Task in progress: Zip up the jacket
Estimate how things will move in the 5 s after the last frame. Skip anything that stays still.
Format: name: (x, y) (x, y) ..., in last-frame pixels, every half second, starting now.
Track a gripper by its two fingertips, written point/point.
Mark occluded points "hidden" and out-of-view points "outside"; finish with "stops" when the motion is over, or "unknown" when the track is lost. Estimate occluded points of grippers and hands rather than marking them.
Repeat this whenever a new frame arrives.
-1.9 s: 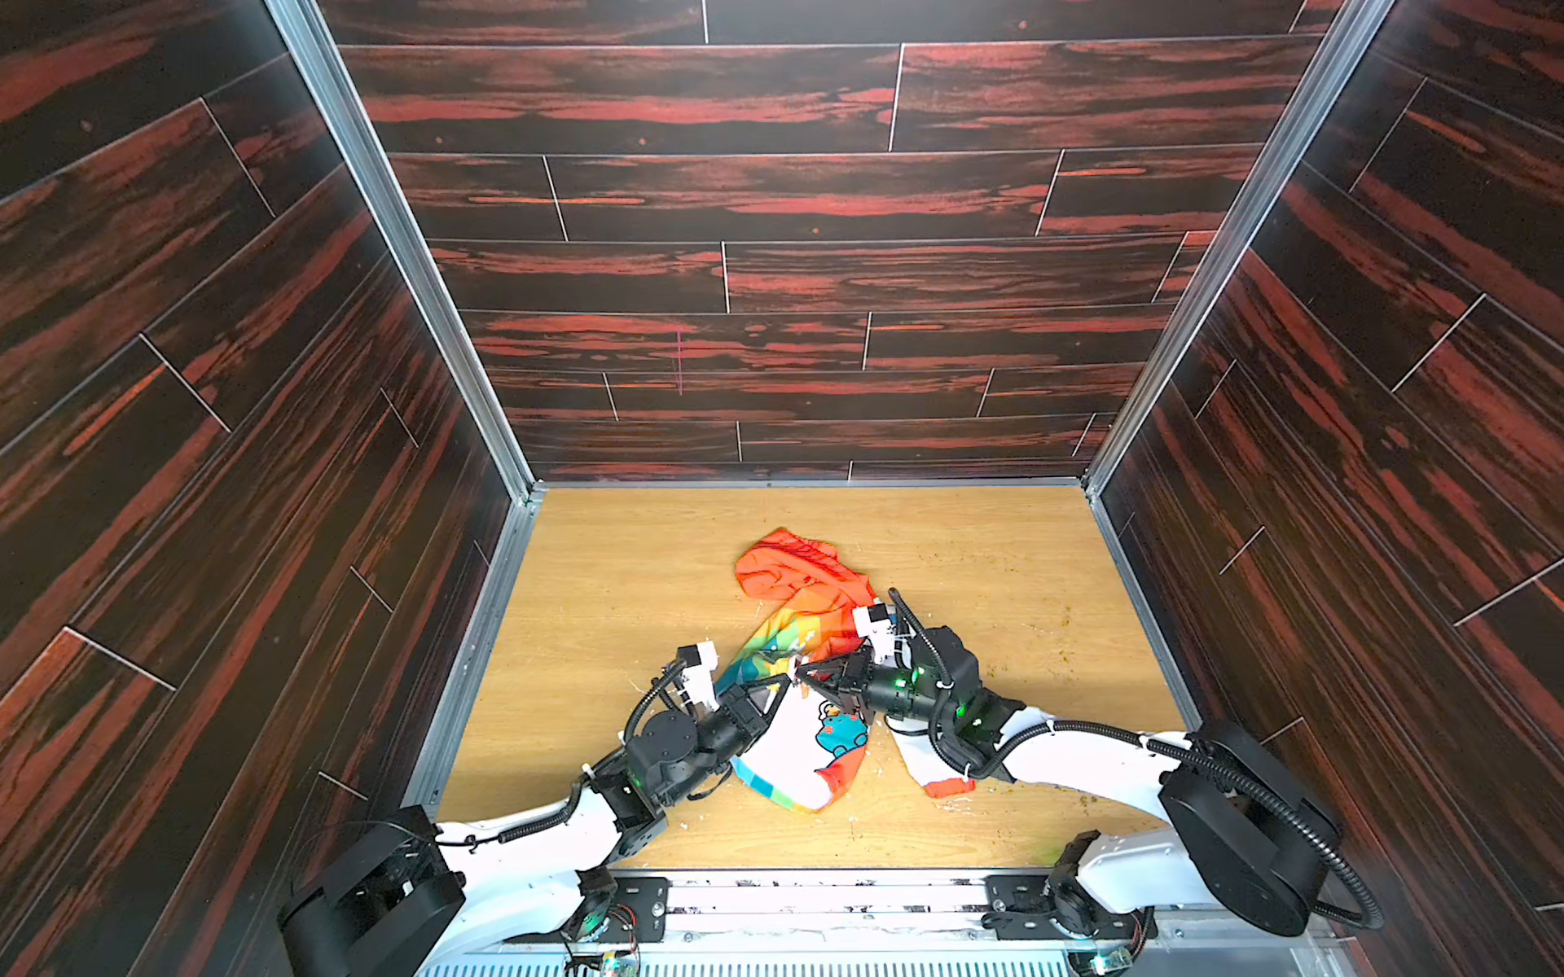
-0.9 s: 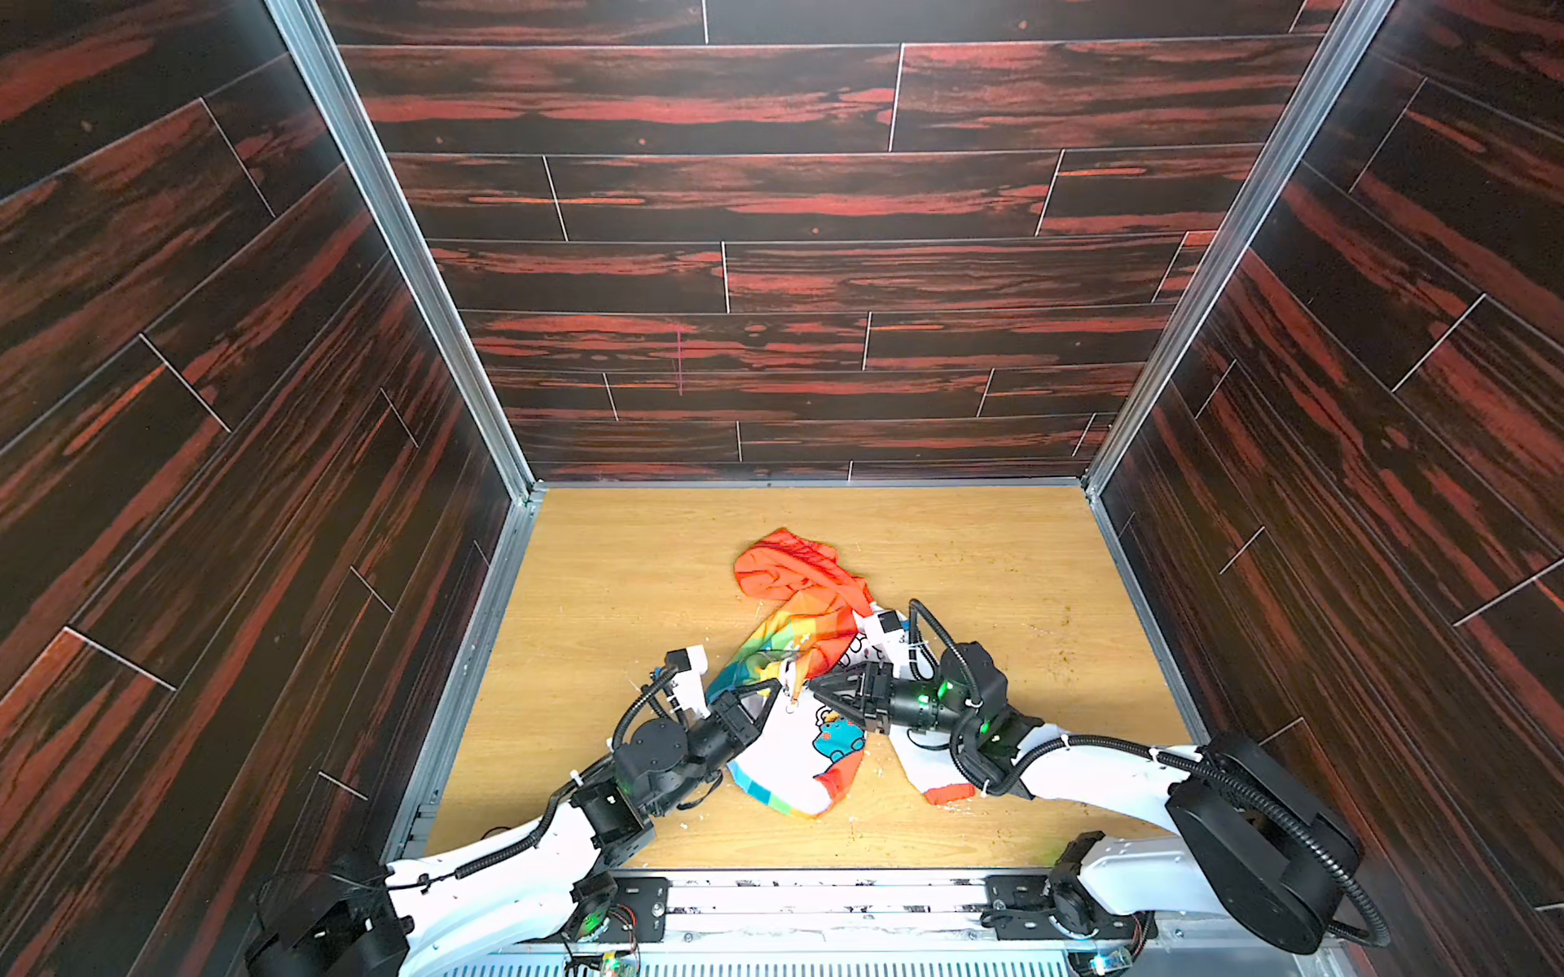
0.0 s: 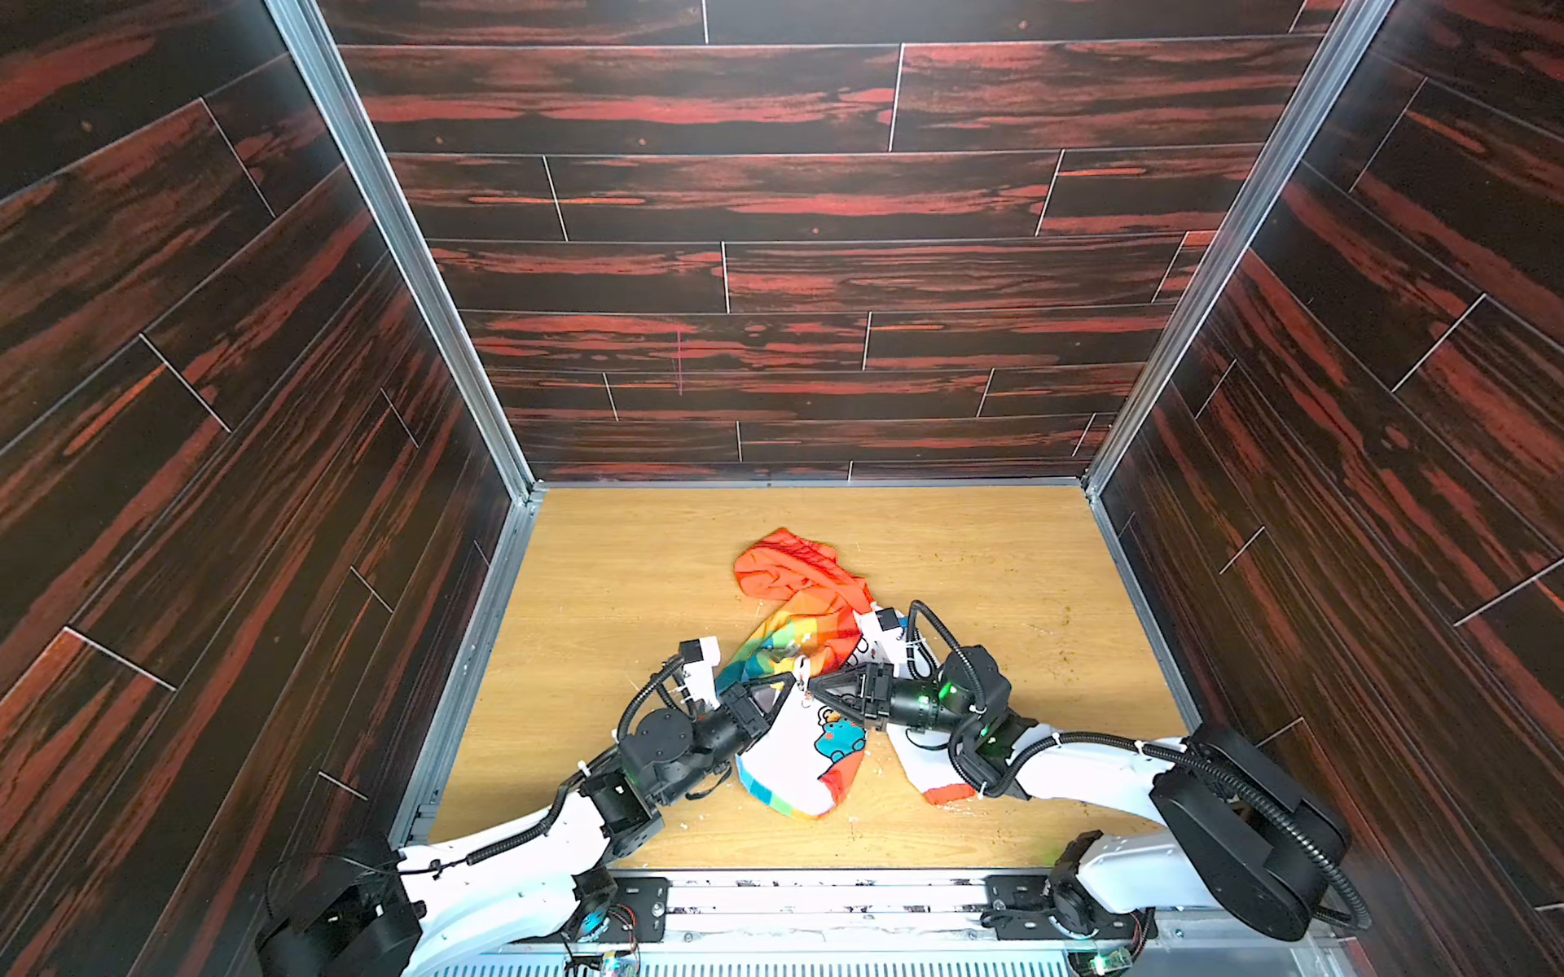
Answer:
robot's left gripper: (793, 680)/(794, 679) (799, 679)/(800, 678) (800, 678)/(800, 677) (808, 670)/(809, 669) (808, 675)/(808, 675) (813, 654)/(814, 653) (782, 652)/(783, 651) (787, 652)/(788, 651) (792, 649)/(793, 648) stops
robot's right gripper: (808, 685)/(810, 690) (809, 680)/(810, 682) (812, 677)/(812, 677) (821, 664)/(821, 664) (839, 657)/(845, 668) (856, 655)/(872, 653) (835, 684)/(852, 670) (801, 689)/(816, 679) (826, 674)/(835, 678) (816, 666)/(821, 673) (816, 658)/(818, 664)

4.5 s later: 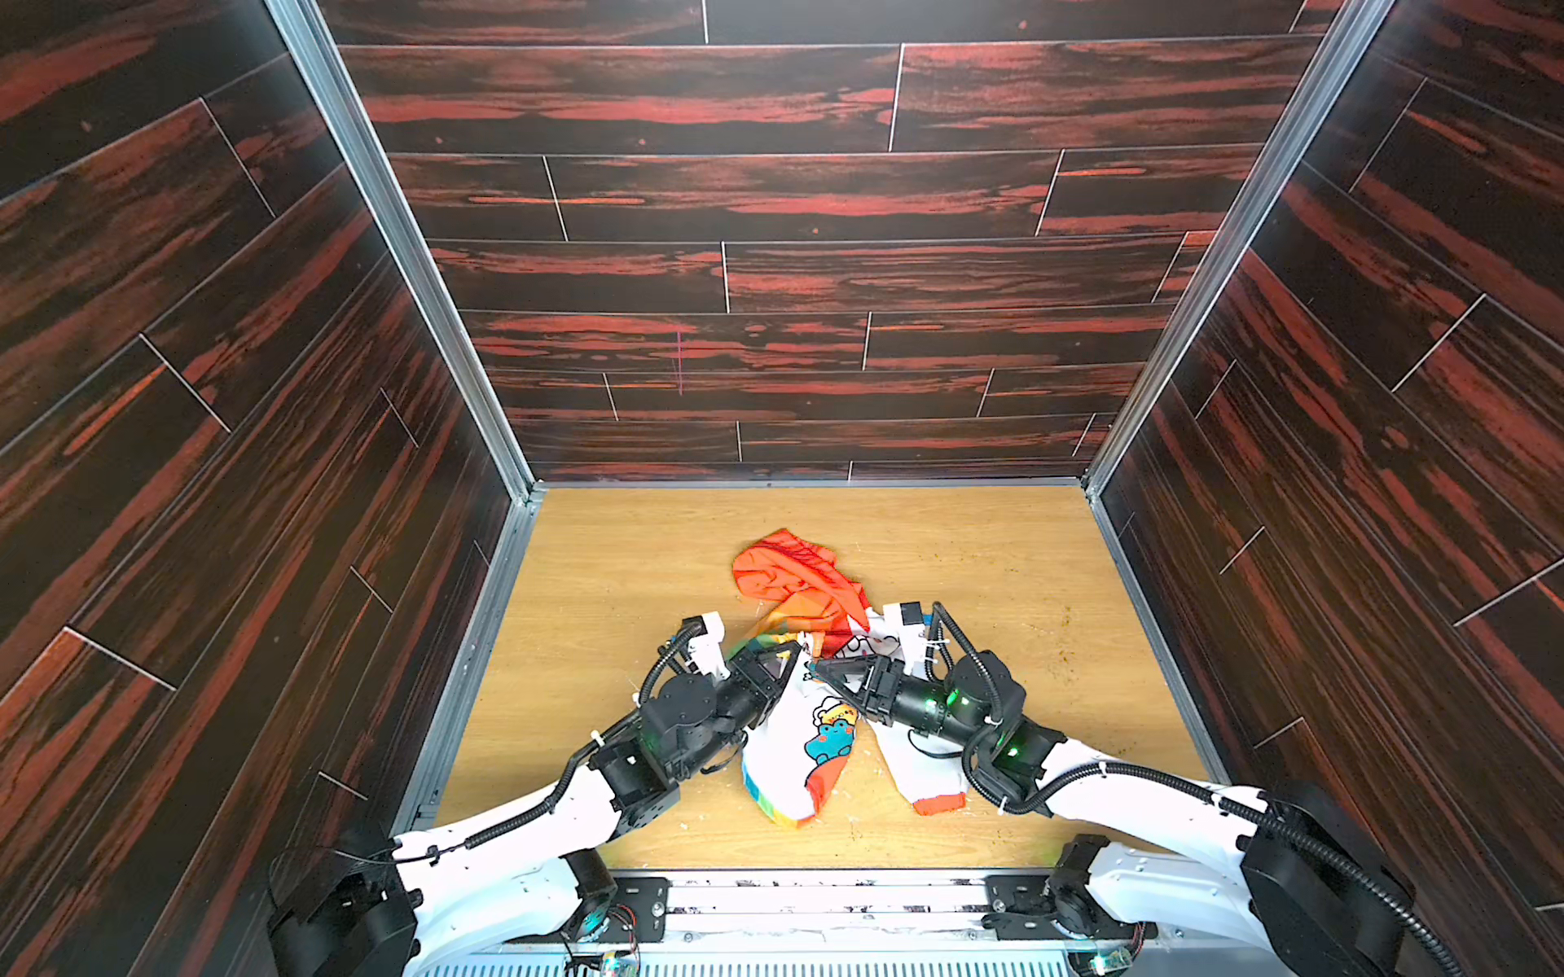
robot's left gripper: (798, 648)/(799, 647) (801, 647)/(801, 646) (803, 645)/(803, 644) (809, 645)/(809, 644) (809, 644)/(809, 642) (808, 643)/(808, 641) (808, 645)/(808, 644) (796, 665)/(797, 664) (796, 675)/(797, 674) stops

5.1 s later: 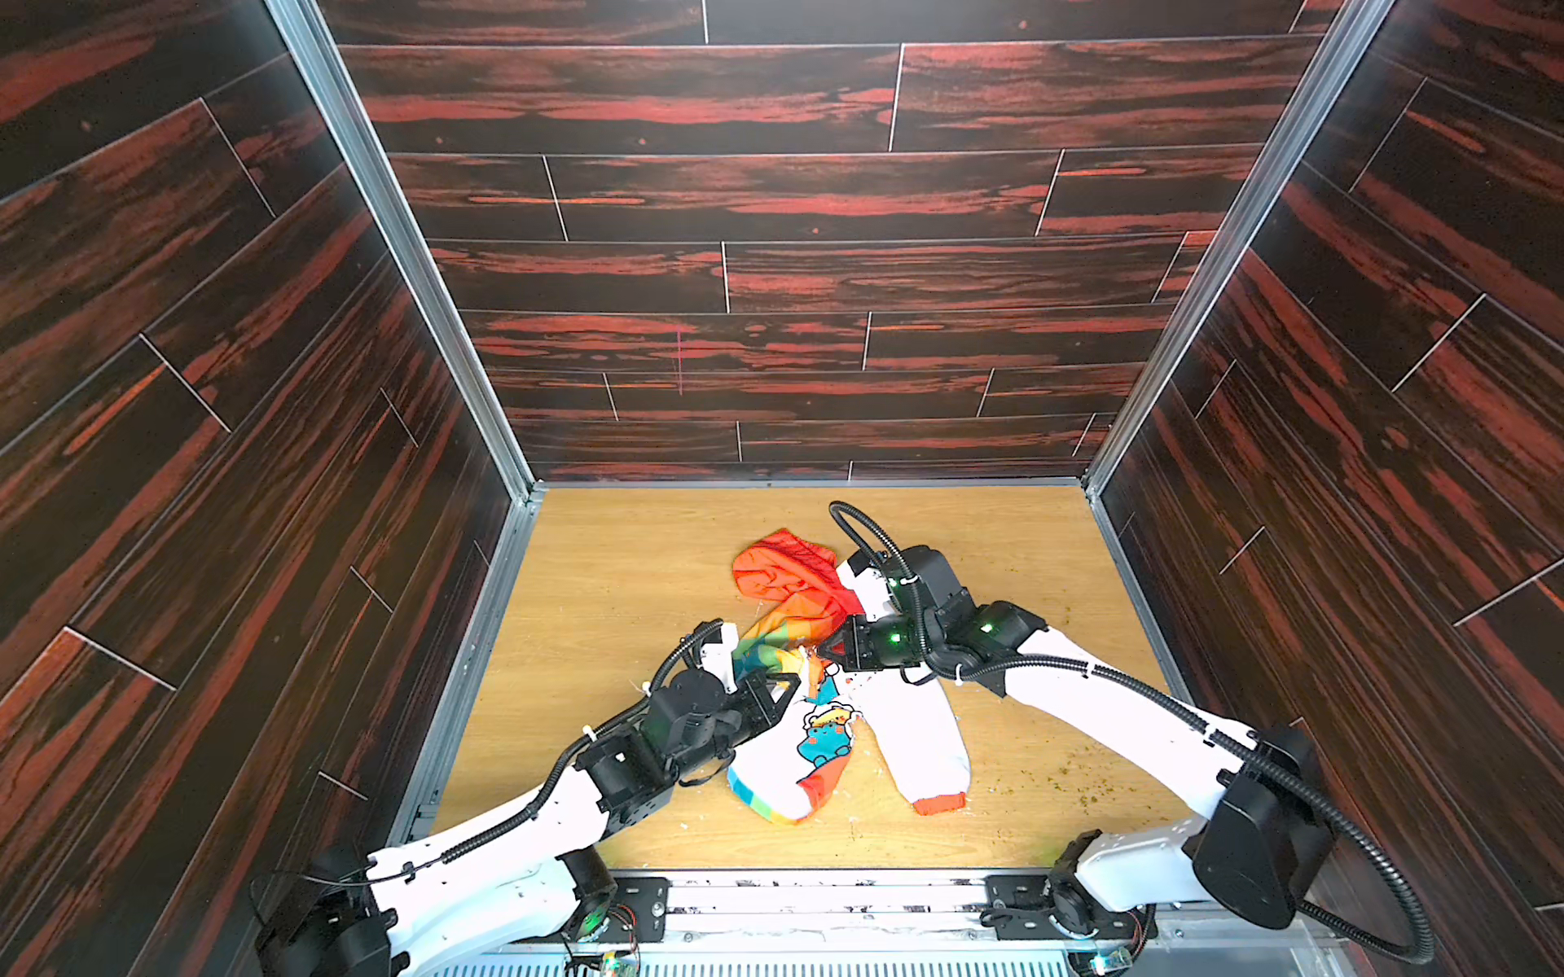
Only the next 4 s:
rainbow and white hooded jacket: (831, 684) (833, 673) (837, 656) (844, 633) (855, 628) (845, 640) stops
robot's left gripper: (798, 684)/(799, 683) (776, 678)/(778, 677) (736, 651)/(738, 651) (745, 552)/(747, 552) (695, 634)/(726, 622) (567, 564)/(631, 534) (534, 648)/(594, 620) (550, 645)/(607, 624) (550, 629)/(607, 607)
robot's right gripper: (822, 648)/(822, 648) (854, 584)/(854, 584) (911, 538)/(911, 538) (970, 502)/(971, 503) (985, 600)/(1014, 618) (1067, 518)/(1109, 540) (1054, 626)/(1099, 643) (1023, 603)/(1084, 616) (1024, 598)/(1084, 611)

